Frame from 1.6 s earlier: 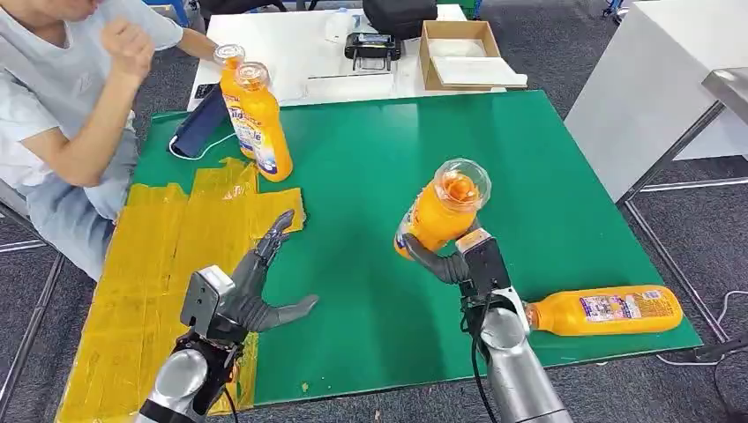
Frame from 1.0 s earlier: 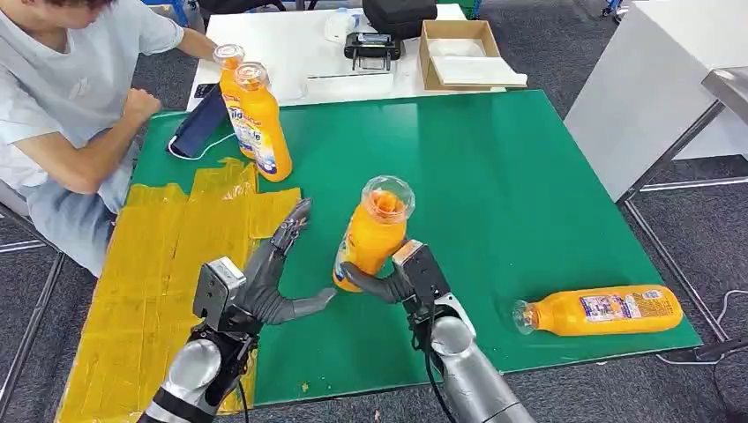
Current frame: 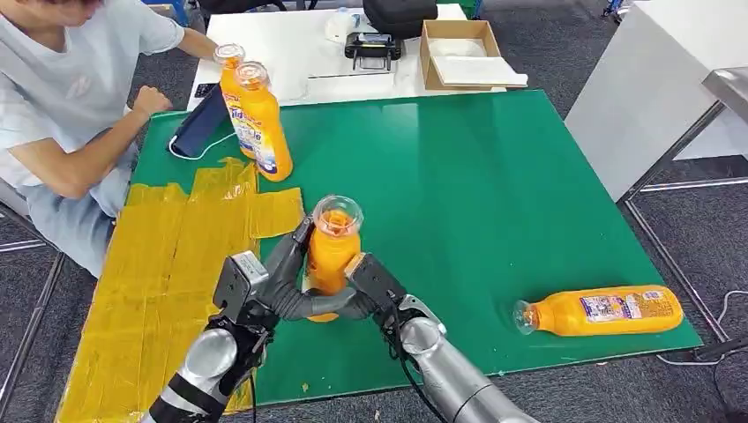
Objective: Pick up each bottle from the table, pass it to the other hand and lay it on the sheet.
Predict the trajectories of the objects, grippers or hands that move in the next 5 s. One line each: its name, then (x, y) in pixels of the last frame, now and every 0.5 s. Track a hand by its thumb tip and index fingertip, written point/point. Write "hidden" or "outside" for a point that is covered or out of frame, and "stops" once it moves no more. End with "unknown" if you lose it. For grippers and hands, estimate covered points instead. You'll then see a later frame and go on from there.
orange detergent bottle: (333, 259) (332, 257) (332, 255) (327, 263) (325, 265) (325, 261) (326, 262) (327, 264) (325, 263) (323, 269) (323, 279)
left robot hand: (354, 291)/(320, 213) (355, 294)/(327, 204) (355, 297)/(333, 195) (349, 296)/(320, 221) (348, 297)/(318, 227) (352, 297)/(330, 194) (353, 298)/(332, 196) (355, 300)/(335, 198) (347, 298)/(344, 213) (343, 305)/(347, 233) (346, 315)/(347, 246)
right robot hand: (324, 304)/(348, 256) (318, 297)/(348, 249) (313, 290)/(347, 242) (313, 295)/(345, 245) (313, 297)/(345, 245) (310, 293)/(344, 242) (312, 294)/(345, 242) (314, 294)/(347, 243) (314, 295)/(343, 238) (311, 301)/(335, 237) (310, 311)/(328, 231)
person's right hand: (155, 90)/(172, 104) (156, 90)/(175, 102) (157, 90)/(179, 101) (154, 84)/(180, 86) (155, 82)/(188, 86) (164, 85)/(196, 95) (170, 94)/(195, 95) (176, 102)/(194, 95) stops

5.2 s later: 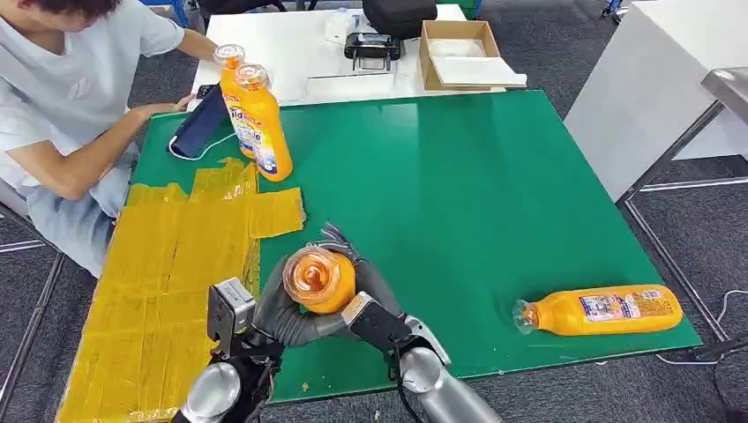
orange detergent bottle: (323, 283) (323, 283) (323, 283) (185, 214) (162, 207) (168, 215) (187, 221) (188, 228) (188, 240) (187, 250) (188, 250)
left robot hand: (348, 319)/(348, 249) (348, 319)/(348, 249) (348, 319)/(348, 249) (237, 238)/(212, 175) (212, 229)/(191, 166) (208, 237)/(199, 174) (237, 242)/(237, 189) (237, 247)/(238, 200) (240, 254)/(235, 204) (248, 256)/(239, 206) (282, 244)/(274, 192)
right robot hand: (311, 316)/(326, 226) (311, 316)/(326, 223) (311, 316)/(326, 223) (355, 298)/(405, 203) (370, 296)/(431, 199) (378, 298)/(444, 199) (374, 287)/(438, 188) (366, 282)/(427, 179) (357, 280)/(414, 176) (351, 280)/(404, 176) (356, 287)/(406, 186)

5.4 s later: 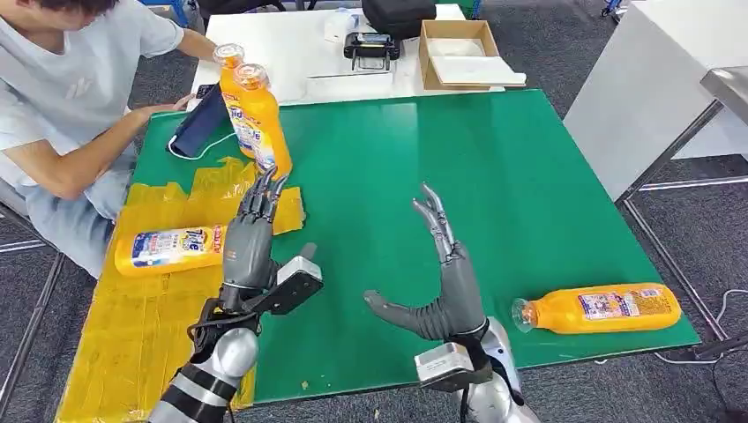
orange detergent bottle: (188, 250) (188, 250) (188, 250) (188, 250) (188, 254) (201, 158) (214, 125) stops
left robot hand: (312, 247)/(286, 176) (316, 270)/(285, 195) (323, 318)/(297, 235) (320, 333)/(297, 251) (323, 333)/(299, 250) (324, 331)/(301, 249) (326, 329)/(303, 248) stops
right robot hand: (366, 294)/(414, 201) (386, 308)/(405, 226) (449, 332)/(445, 261) (543, 342)/(542, 268) (574, 344)/(574, 276) (582, 342)/(581, 280) (584, 338)/(585, 278) (587, 335)/(587, 275) (598, 334)/(601, 281) (600, 334)/(602, 285) (592, 331)/(594, 283)
person's right hand: (175, 106)/(192, 97) (150, 136)/(157, 142) (126, 126)/(131, 140) (171, 192)/(165, 221) (181, 230)/(189, 264) (199, 155)/(225, 178) (204, 132)/(236, 145) (165, 85)/(178, 86) (176, 91)/(185, 95) stops

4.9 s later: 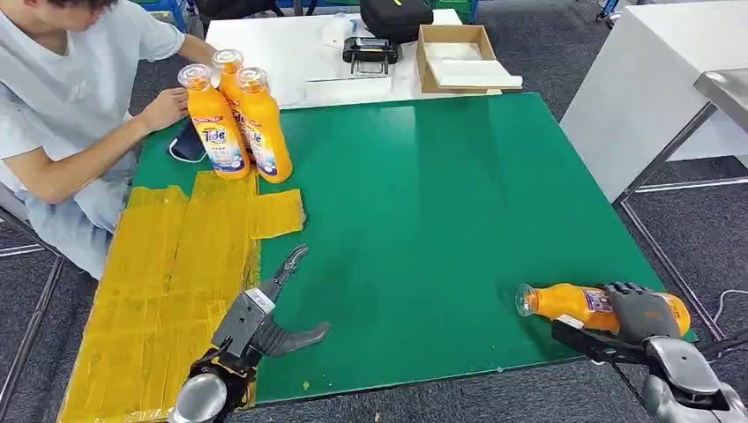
orange detergent bottle: (607, 308) (566, 300) (526, 255) (513, 234) (441, 229) (393, 240) (373, 248) (364, 256) (365, 260) (365, 263) (356, 263)
left robot hand: (330, 325)/(309, 247) (330, 325)/(306, 247) (342, 320)/(326, 238) (354, 314)/(340, 230) (369, 305)/(354, 216) (375, 300)/(357, 209) (376, 295)/(358, 203) (380, 297)/(363, 202) (383, 304)/(370, 207) (379, 307)/(367, 207) (374, 302)/(354, 221)
right robot hand: (600, 333)/(601, 285) (561, 325)/(566, 276) (506, 281)/(540, 238) (479, 255)/(521, 221) (410, 254)/(455, 225) (366, 269)/(409, 236) (350, 282)/(390, 245) (344, 293)/(380, 253) (341, 292)/(381, 254) (337, 294)/(379, 256) (332, 301)/(370, 256)

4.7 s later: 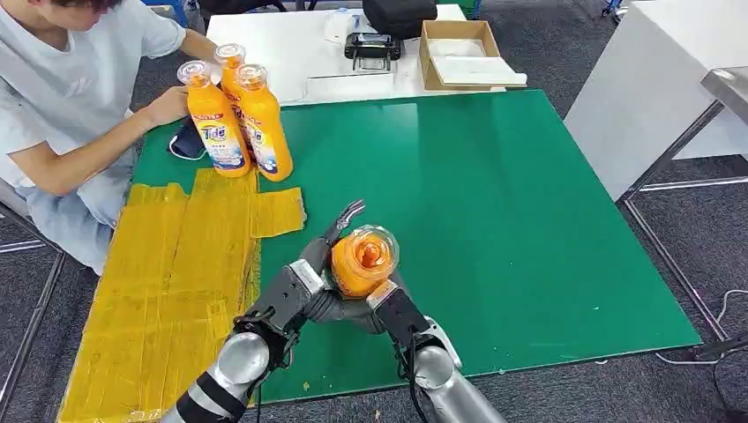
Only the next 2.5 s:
orange detergent bottle: (362, 264) (352, 262) (347, 261) (310, 247) (265, 229) (229, 215)
left robot hand: (376, 306)/(363, 204) (372, 299)/(348, 232) (370, 296)/(343, 237) (338, 278)/(318, 219) (300, 255)/(287, 196) (269, 237)/(262, 178)
right robot hand: (334, 297)/(375, 257) (330, 305)/(366, 256) (328, 306)/(363, 256) (338, 300)/(376, 238) (351, 293)/(393, 216) (361, 287)/(407, 199)

